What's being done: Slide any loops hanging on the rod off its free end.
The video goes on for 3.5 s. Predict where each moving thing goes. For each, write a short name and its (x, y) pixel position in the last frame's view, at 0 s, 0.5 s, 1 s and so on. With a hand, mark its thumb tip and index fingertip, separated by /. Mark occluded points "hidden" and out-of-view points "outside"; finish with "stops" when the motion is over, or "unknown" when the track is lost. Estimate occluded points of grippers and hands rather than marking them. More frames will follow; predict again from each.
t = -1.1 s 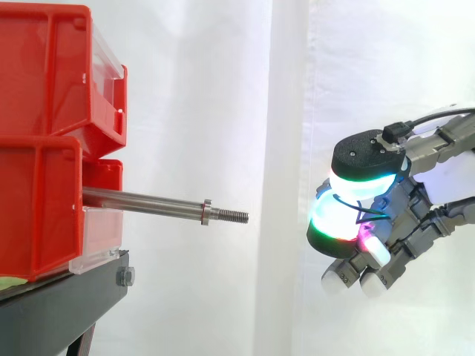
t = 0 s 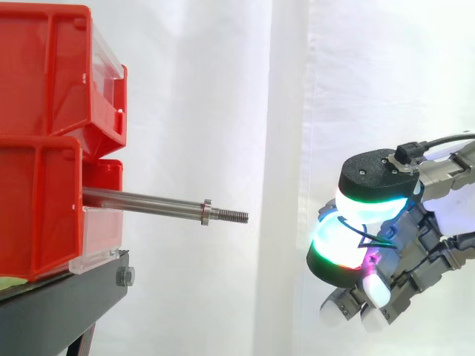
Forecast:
thin black loop: (367, 234) (375, 238) (380, 240) (383, 224) (381, 222) (370, 209) (355, 187) (354, 183)
five-fingered robot hand: (355, 216)/(342, 226) (361, 221)/(348, 231) (367, 220)/(355, 231) (365, 206)/(358, 219) (363, 204)/(355, 215) (354, 191)/(343, 201) (341, 169)/(329, 180) (339, 166)/(328, 177)

